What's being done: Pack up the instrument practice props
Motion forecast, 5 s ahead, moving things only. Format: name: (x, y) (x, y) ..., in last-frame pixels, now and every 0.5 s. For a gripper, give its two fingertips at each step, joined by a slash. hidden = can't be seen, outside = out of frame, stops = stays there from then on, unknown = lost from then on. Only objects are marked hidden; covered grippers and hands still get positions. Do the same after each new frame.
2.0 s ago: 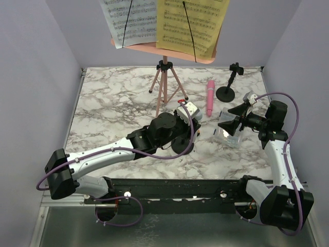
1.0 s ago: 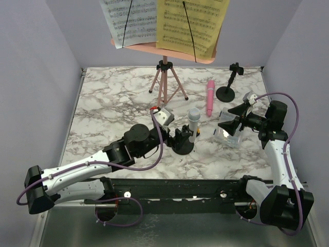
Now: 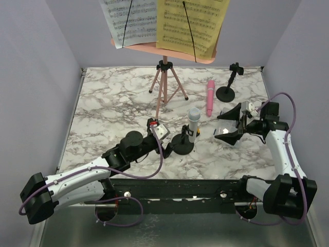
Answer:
white microphone: (193, 125) (193, 125) (193, 125) (194, 125) (194, 125) (194, 125) (194, 122) (196, 116) (200, 106) (205, 96) (215, 98)
robot's left gripper: (166, 127)/(178, 143) (172, 120)/(181, 136) (178, 120)/(185, 137) (184, 123)/(189, 137) (186, 125)/(189, 136) (187, 128)/(188, 132) (187, 128)/(188, 132) (189, 123)/(190, 127) (189, 123)/(190, 127) (187, 128)/(188, 131) (183, 126)/(188, 138)
robot's right gripper: (215, 136)/(217, 117) (200, 137)/(195, 117) (192, 137)/(185, 121) (191, 135)/(186, 122) (190, 134)/(186, 124) (190, 132)/(187, 124) (190, 131)/(187, 124) (190, 124)/(188, 117) (189, 115)/(186, 108) (197, 103)/(193, 94) (207, 106)/(204, 97)

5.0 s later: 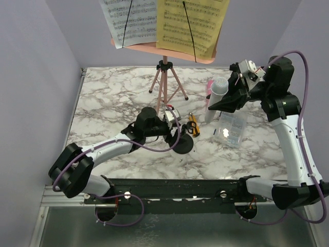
white microphone: (215, 99) (225, 102) (238, 99) (236, 101) (227, 104) (220, 106) (219, 106) (220, 105) (218, 107) (216, 111) (214, 113)
robot's left gripper: (181, 126)/(187, 140) (176, 121)/(184, 137) (163, 121)/(173, 137) (156, 119)/(169, 134) (154, 118)/(167, 133) stops
robot's right gripper: (209, 107)/(207, 98) (217, 106)/(217, 99) (233, 102)/(235, 98) (232, 97)/(235, 95) (219, 100)/(223, 100) (216, 102)/(220, 103) (214, 103)/(219, 104) (217, 102)/(221, 103) (217, 102)/(224, 104) (217, 102)/(225, 105) (215, 101)/(225, 103)

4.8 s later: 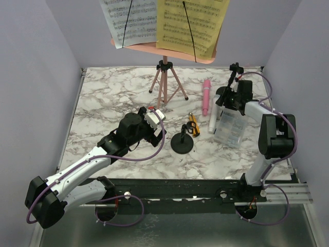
black round-base microphone stand: (184, 139) (184, 139) (184, 139) (184, 139) (184, 139) (184, 140) (186, 142) (193, 140) (212, 128) (226, 116) (234, 109)
pink microphone: (206, 97) (202, 97) (198, 97) (196, 97) (193, 97) stops
robot's right gripper: (216, 102)/(226, 105) (208, 105)/(218, 100) (205, 131)/(206, 115) (197, 139)/(193, 122) (187, 140)/(181, 127) (183, 141)/(178, 132) (181, 138)/(179, 134) (186, 139)/(184, 135) (205, 127)/(205, 123) (228, 108)/(229, 105) (235, 102)/(238, 100)

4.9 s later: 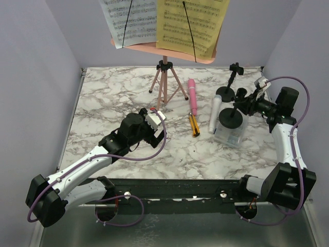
black round-base microphone stand: (233, 110) (239, 106) (244, 101) (250, 100) (252, 95) stops
robot's right gripper: (234, 103)/(237, 100) (240, 99)/(243, 97) (246, 94)/(250, 92) (254, 93)/(258, 93) (255, 89)/(259, 89) (256, 84)/(260, 84) (254, 86)/(258, 86) (252, 85)/(258, 85) (247, 88)/(261, 87) (246, 93)/(262, 93) (248, 98)/(266, 97)

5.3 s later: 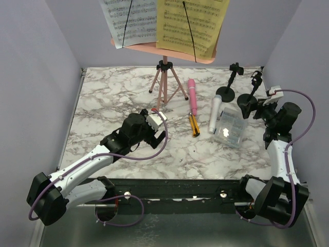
yellow sheet music page: (190, 24) (190, 24) (190, 24) (190, 24) (190, 24) (190, 24) (190, 23) (191, 22) (193, 18) (222, 6) (231, 9)
robot's right gripper: (241, 104)/(258, 99) (232, 116)/(245, 106) (232, 110)/(241, 96) (231, 87)/(236, 73) (224, 67)/(226, 54) (223, 49)/(224, 40) (210, 47)/(214, 40) (203, 43)/(209, 36) (210, 26)/(211, 26) outside outside

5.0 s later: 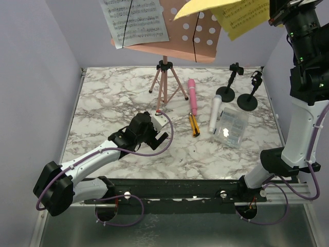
yellow sheet music page: (230, 8) (255, 28) (251, 37) (218, 85) (214, 119) (204, 128) (209, 137) (211, 141) (211, 140) (206, 143) (196, 151)
robot's left gripper: (149, 125)/(161, 139) (149, 126)/(161, 140) (149, 126)/(161, 140) (151, 127)/(163, 141) (164, 141)/(174, 153) (171, 144)/(177, 142) (175, 141)/(178, 134) (185, 146)/(184, 135) (195, 147)/(193, 136) (187, 138)/(187, 138) (178, 141)/(178, 141)
robot's right gripper: outside outside (281, 7)/(282, 7) (251, 87)/(252, 87) (220, 121)/(220, 120) (211, 126)/(211, 125) (214, 125)/(214, 125) (215, 126)/(215, 125) (214, 126)/(214, 126) (214, 130)/(213, 127) (213, 133)/(215, 123)

